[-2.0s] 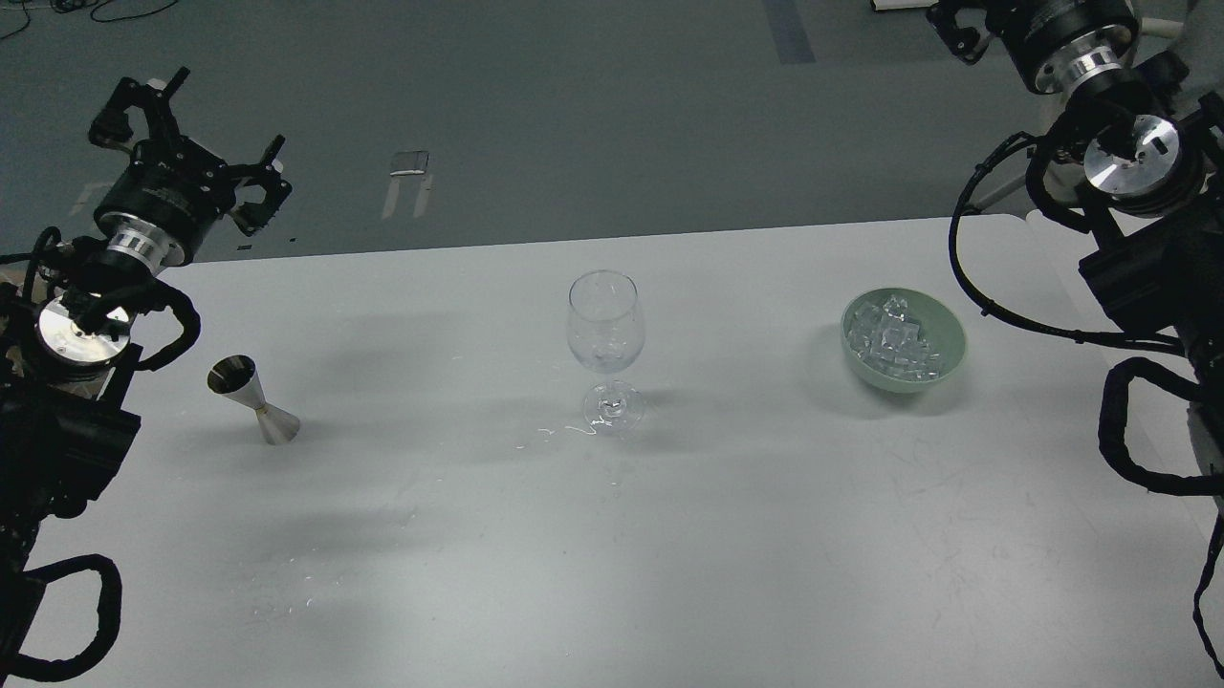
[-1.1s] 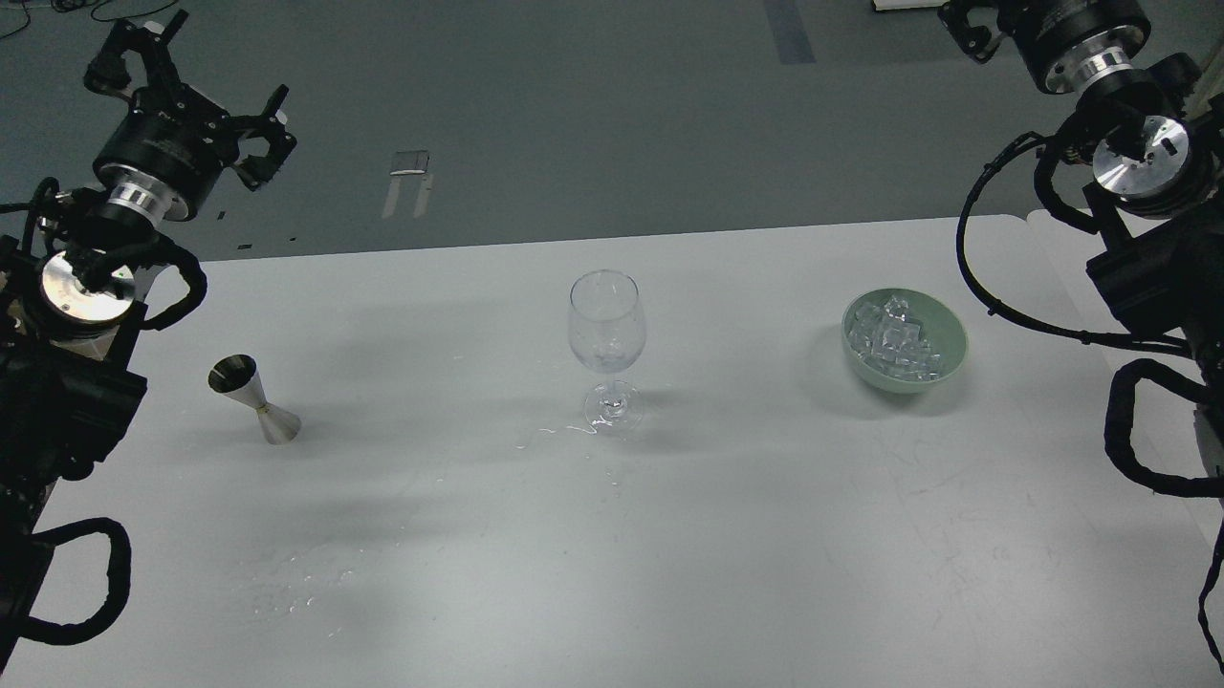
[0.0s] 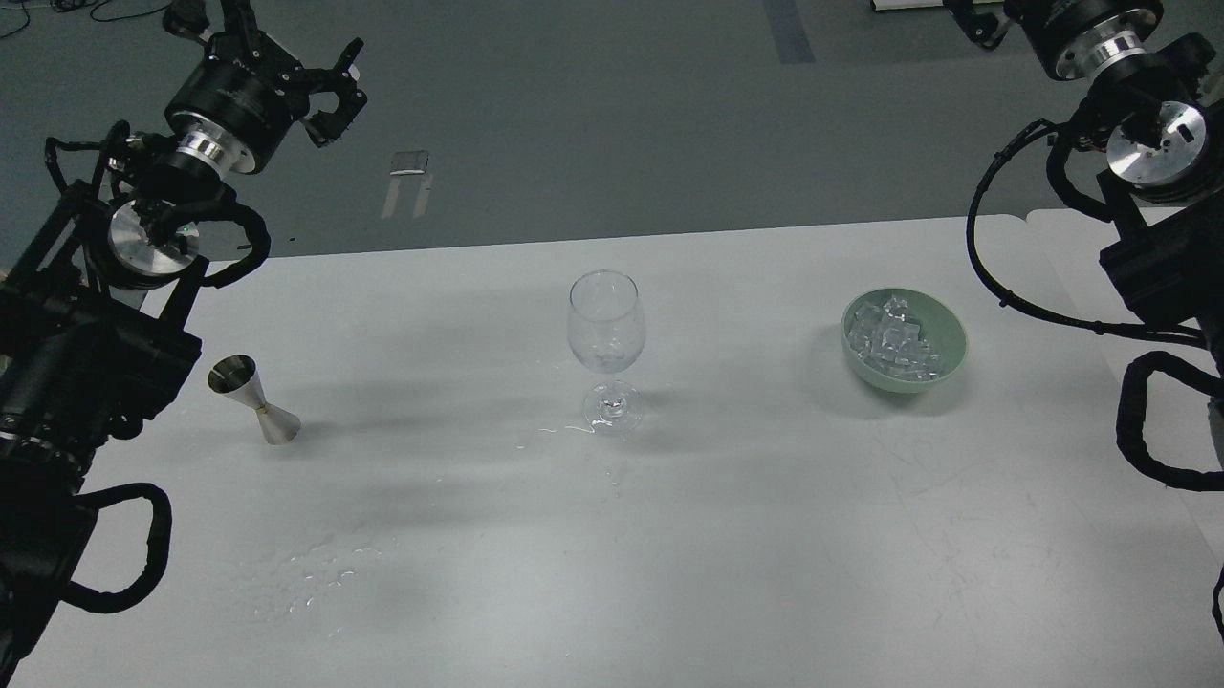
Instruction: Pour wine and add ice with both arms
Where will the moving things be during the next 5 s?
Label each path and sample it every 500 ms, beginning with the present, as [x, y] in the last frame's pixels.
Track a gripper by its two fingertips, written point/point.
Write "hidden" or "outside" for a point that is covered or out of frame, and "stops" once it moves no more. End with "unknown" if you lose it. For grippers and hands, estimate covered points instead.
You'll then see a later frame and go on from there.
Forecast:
robot's left gripper: outside/[352, 36] outside/[342, 25] outside/[373, 62] outside/[377, 67] [202, 85]/[296, 164] [133, 316]/[240, 344] [198, 426]/[289, 431] [218, 432]/[296, 432] [222, 396]/[283, 396] [214, 374]/[259, 375] [218, 370]/[259, 373]
robot's right gripper: outside outside outside outside outside outside outside outside stops

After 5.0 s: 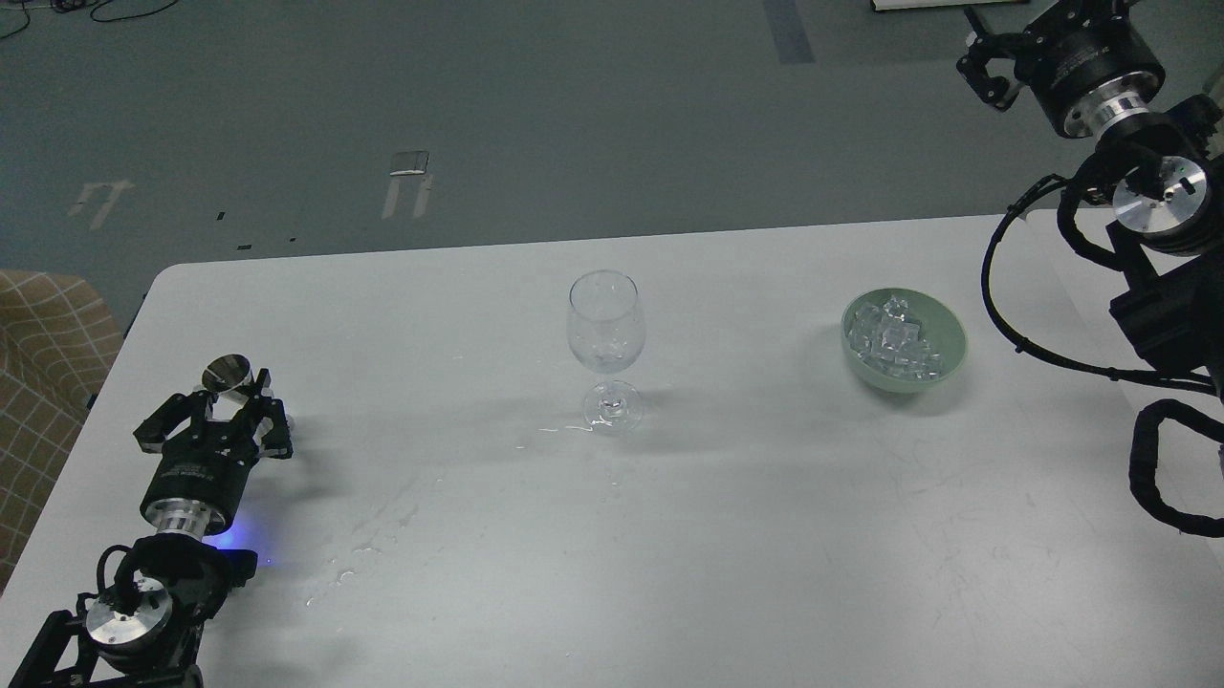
steel jigger: [249, 399] [241, 400] [237, 392] [237, 386] [234, 363] [255, 321] [314, 259] [395, 223] [458, 221] [520, 238] [543, 248]
robot's left gripper: [218, 370]/[259, 373] [220, 385]/[254, 386] [227, 385]/[251, 386] [230, 380]/[249, 381] [229, 357]/[243, 358] [254, 313]/[254, 313] [319, 260]/[319, 260] [395, 210]/[395, 210] [470, 216]/[470, 216] [546, 248]/[546, 248] [544, 248]/[544, 248]
robot's right gripper: outside/[977, 6] outside/[971, 5] outside/[970, 4] outside/[973, 0] outside outside/[980, 3] outside/[991, 1] outside/[1005, 6] outside/[1025, 6] outside/[1023, 28] outside/[1025, 29]

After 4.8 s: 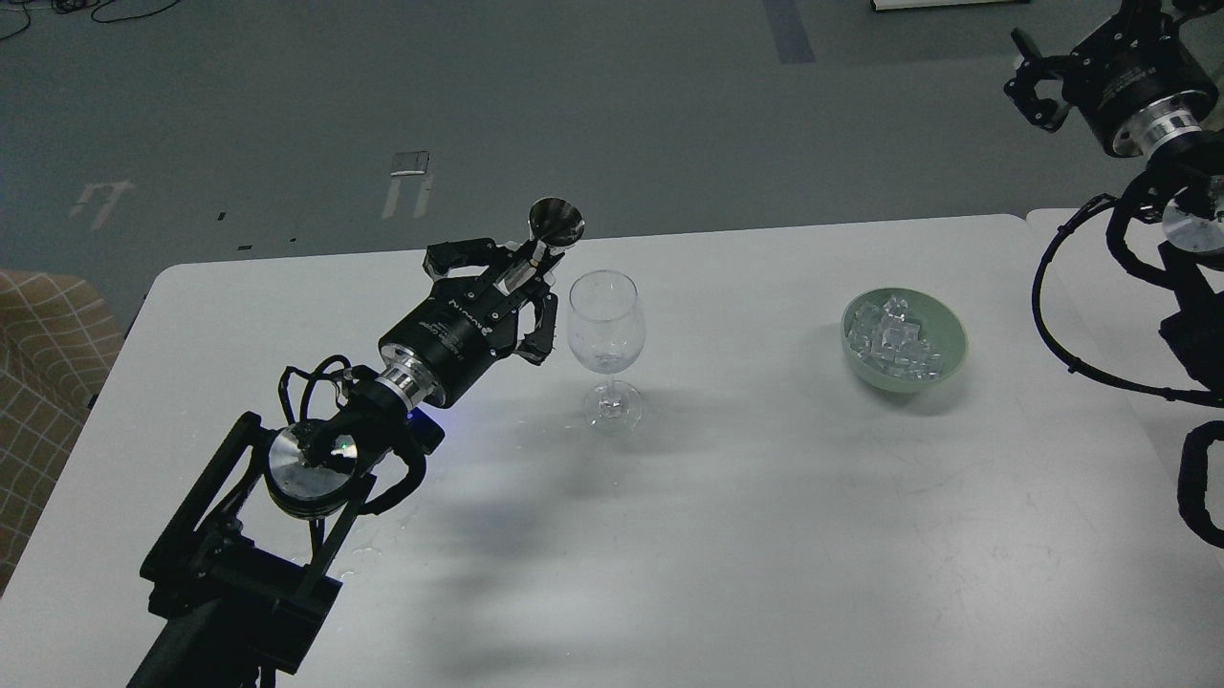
steel jigger: [541, 245] [548, 257] [546, 255] [545, 250] [543, 248] [546, 246] [550, 243] [559, 239] [547, 232] [547, 220] [547, 199]
robot's left gripper: [548, 244]/[548, 244] [543, 247]/[543, 247] [550, 245]/[550, 245] [544, 239]/[544, 239] [537, 240]/[537, 240] [543, 235]/[543, 235] [544, 235]/[544, 235] [558, 224]/[558, 224] [546, 217]/[546, 217] [550, 203]/[550, 203] [550, 179]/[550, 179]
robot's right gripper: outside/[1025, 29] outside/[1024, 29] outside/[1029, 28] outside/[1029, 27] outside/[1044, 19] outside/[1044, 9] outside/[1044, 1] outside outside stops

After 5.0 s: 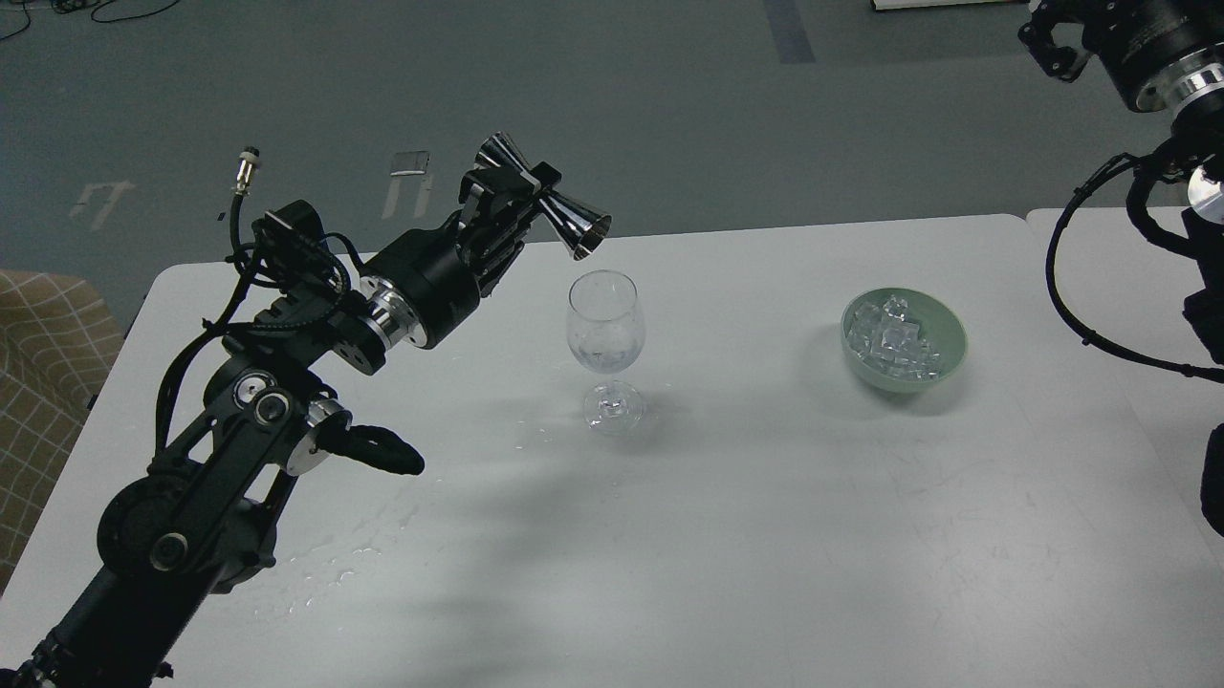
steel jigger: [547, 199] [442, 183] [320, 220] [239, 238] [257, 256] [284, 282] [291, 292] [296, 297] [309, 314] [318, 325] [323, 332]
robot's left gripper: [550, 179]/[550, 179] [436, 163]/[436, 163] [295, 240]/[295, 240] [244, 247]/[244, 247] [271, 270]/[271, 270] [290, 291]/[291, 291] [296, 293]/[303, 293] [292, 295]/[310, 295] [283, 302]/[325, 301] [283, 299]/[330, 297] [277, 299]/[334, 298]
robot's right gripper: outside outside outside outside/[1031, 41] outside/[1031, 41] outside/[1040, 44] stops

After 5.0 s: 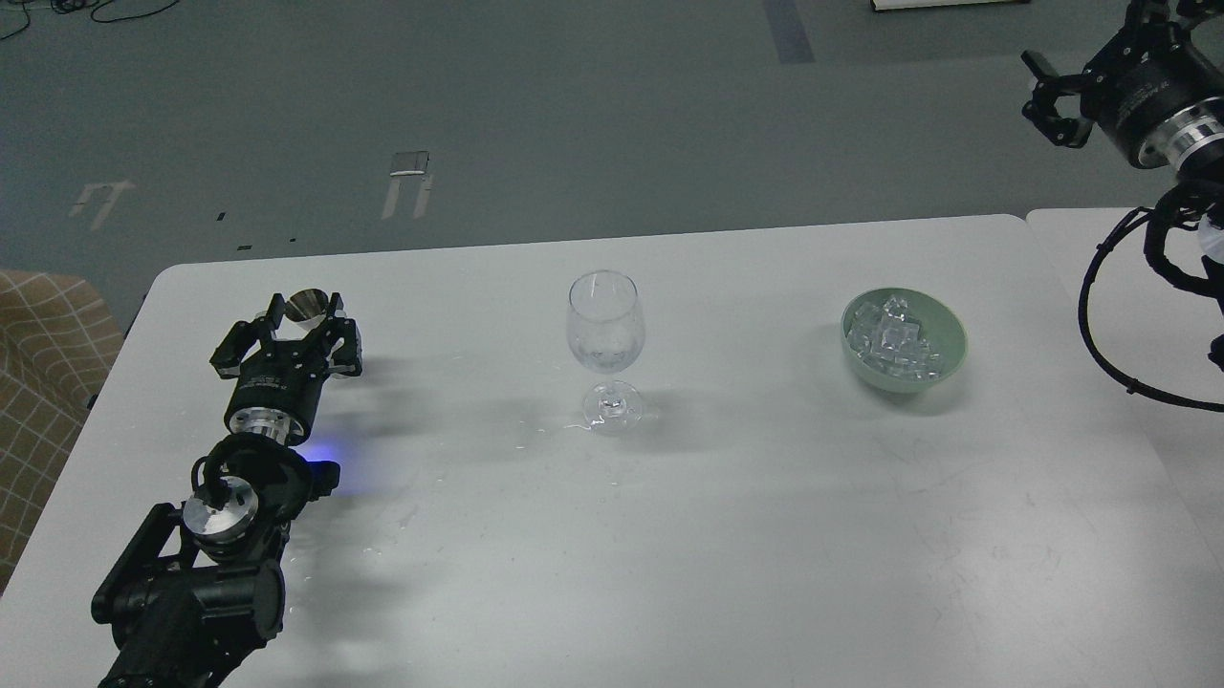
robot's left gripper: [277, 299]/[335, 297] [229, 256]/[316, 259] [118, 99]/[229, 143] [141, 66]/[247, 120] [114, 72]/[223, 123] [126, 78]/[234, 129] [131, 92]/[237, 142] [135, 103]/[240, 152] [152, 115]/[253, 162] [153, 130]/[252, 174] [162, 132]/[261, 176]
robot's right gripper: outside/[1035, 51] outside/[1040, 23] outside [933, 5]/[978, 61] [906, 178]/[976, 181] [899, 289]/[958, 277] [905, 318]/[952, 303] [905, 342]/[948, 327] [888, 351]/[924, 336] [901, 353]/[926, 343] [905, 347]/[932, 337]

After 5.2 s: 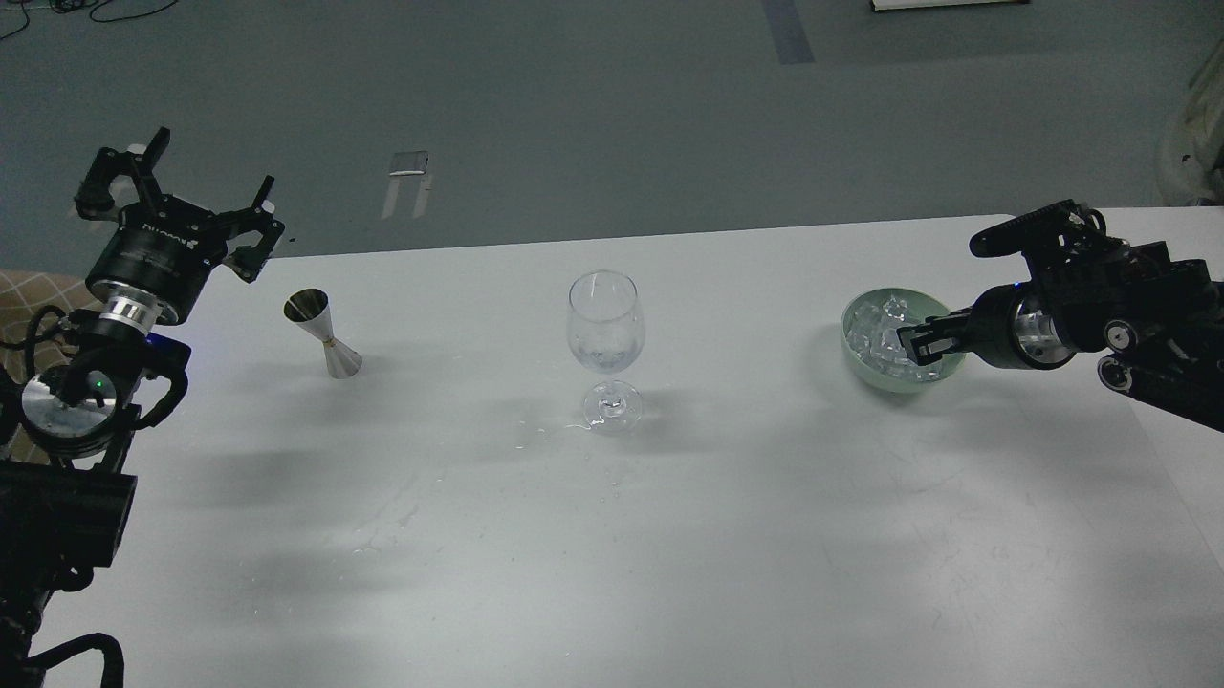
clear ice cube: [884, 329] [884, 329] [884, 329] [882, 328] [880, 327] [877, 330] [877, 328] [885, 304] [842, 235] [679, 179] [585, 227]
robot's right gripper: [903, 344]/[929, 334] [901, 344]/[915, 339] [906, 341]/[912, 339] [895, 342]/[925, 331] [866, 337]/[899, 325] [865, 347]/[892, 337] [871, 346]/[887, 340] [887, 323]/[904, 318] [867, 240]/[885, 234] [642, 218]/[660, 207] [581, 257]/[600, 242]

